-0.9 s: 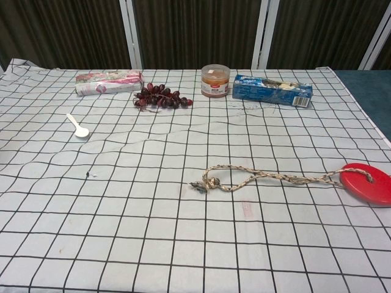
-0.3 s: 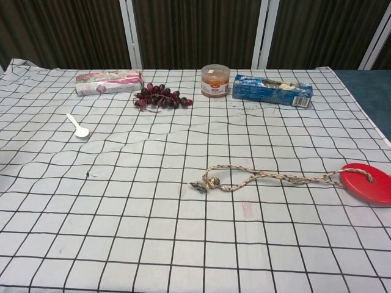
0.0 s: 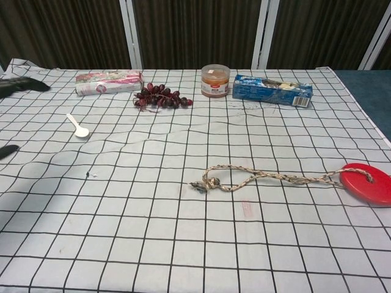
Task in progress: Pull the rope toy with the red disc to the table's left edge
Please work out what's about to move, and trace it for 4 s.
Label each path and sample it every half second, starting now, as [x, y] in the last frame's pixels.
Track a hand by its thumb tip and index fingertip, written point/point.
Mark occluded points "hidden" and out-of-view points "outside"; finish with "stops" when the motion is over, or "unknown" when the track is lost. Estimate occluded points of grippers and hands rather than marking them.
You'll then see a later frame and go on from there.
rope toy with red disc: [312, 181] [312, 181] [312, 181] [312, 181] [313, 181] [300, 178] [140, 163] [17, 167] [4, 163]
silver robot hand with black fingers: [18, 147]/[50, 89] [141, 174]/[173, 125] [207, 181]/[231, 142] [217, 181]/[230, 160] [217, 181]/[217, 174] [188, 166]/[184, 164] outside outside outside

